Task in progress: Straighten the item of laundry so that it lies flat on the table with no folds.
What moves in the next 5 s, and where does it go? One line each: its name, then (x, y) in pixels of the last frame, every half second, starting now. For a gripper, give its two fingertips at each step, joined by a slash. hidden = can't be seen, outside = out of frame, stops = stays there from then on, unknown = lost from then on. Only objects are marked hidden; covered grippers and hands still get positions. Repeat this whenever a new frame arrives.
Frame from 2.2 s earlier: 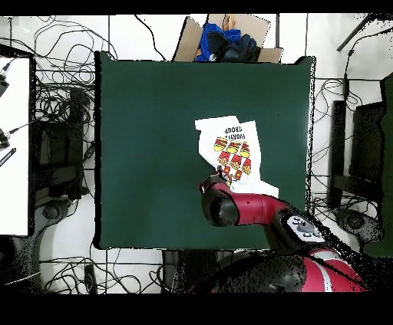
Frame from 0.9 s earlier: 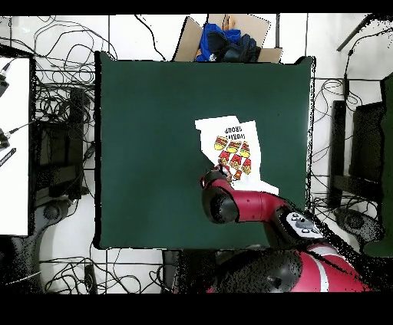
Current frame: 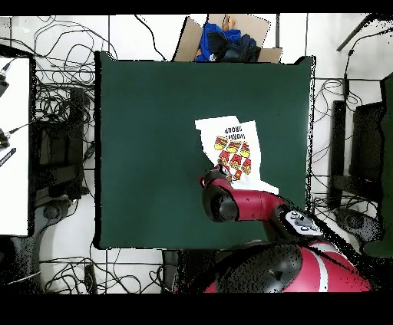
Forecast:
white printed T-shirt: (236, 164) (235, 164) (235, 164) (235, 164) (231, 166) (223, 173) (218, 182) (213, 188) (207, 196) (200, 205) (196, 209)
gripper: (208, 169)/(216, 163) (210, 168)/(210, 168) (210, 168)/(210, 168) (211, 169)/(211, 169) (209, 180)/(209, 180) (205, 202)/(205, 202) (201, 213)/(201, 213) (190, 215)/(190, 215) (179, 224)/(179, 224) (172, 231)/(172, 231) (167, 236)/(167, 236)

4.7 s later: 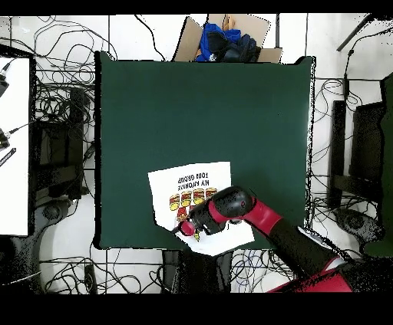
gripper: (170, 232)/(170, 232) (167, 236)/(167, 236) (159, 235)/(159, 235) (156, 231)/(156, 231) (155, 230)/(155, 230) (166, 227)/(166, 227) (184, 204)/(184, 204) (189, 197)/(189, 197) (191, 191)/(191, 191) (192, 191)/(192, 191) (190, 187)/(190, 187)

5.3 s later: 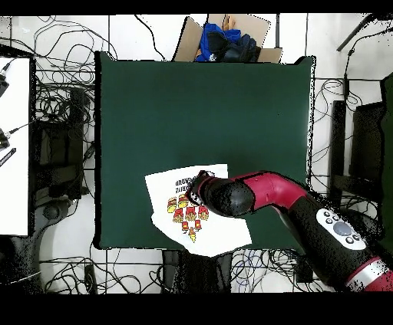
gripper: (190, 183)/(190, 183) (194, 184)/(196, 181) (195, 188)/(201, 179) (199, 190)/(205, 181) (206, 189)/(210, 179) (208, 187)/(213, 177) (211, 187)/(216, 178) stops

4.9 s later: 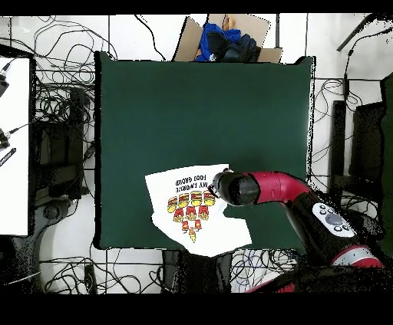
white printed T-shirt: (196, 209) (196, 209) (196, 209) (196, 208) (196, 208) (197, 207) (198, 207) (200, 206) (201, 204) (204, 201) (205, 199)
gripper: (212, 185)/(218, 177) (211, 184)/(218, 177) (211, 184)/(218, 177) (215, 177)/(215, 177) (215, 177)/(215, 177) (217, 177)/(217, 177) (221, 177)/(221, 177) (228, 174)/(228, 174) (231, 170)/(231, 170) (235, 166)/(235, 166) (235, 165)/(235, 165)

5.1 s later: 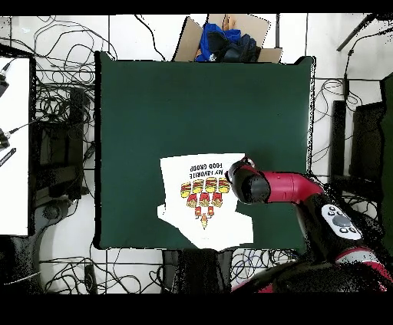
white printed T-shirt: (205, 199) (205, 199) (205, 199) (205, 199) (205, 199) (205, 199) (205, 199) (210, 193) (212, 191) (212, 190) (213, 188)
gripper: (235, 165)/(235, 165) (235, 165)/(235, 165) (235, 165)/(235, 165) (235, 165)/(235, 165) (235, 165)/(235, 165) (235, 165)/(235, 165) (235, 165)/(235, 165) (241, 158)/(241, 158) (244, 155)/(244, 155) stops

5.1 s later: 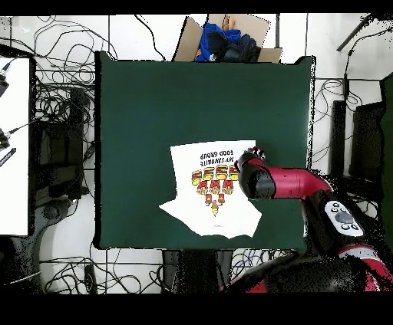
white printed T-shirt: (214, 188) (222, 178) (227, 172) stops
gripper: (246, 152)/(246, 152) (256, 142)/(256, 142) (262, 135)/(262, 135) (263, 134)/(270, 129) (260, 136)/(269, 129) (262, 146)/(270, 139) (278, 155)/(287, 147) (274, 172)/(283, 165) (264, 186)/(272, 179) (264, 187)/(271, 180) (263, 185)/(270, 177)

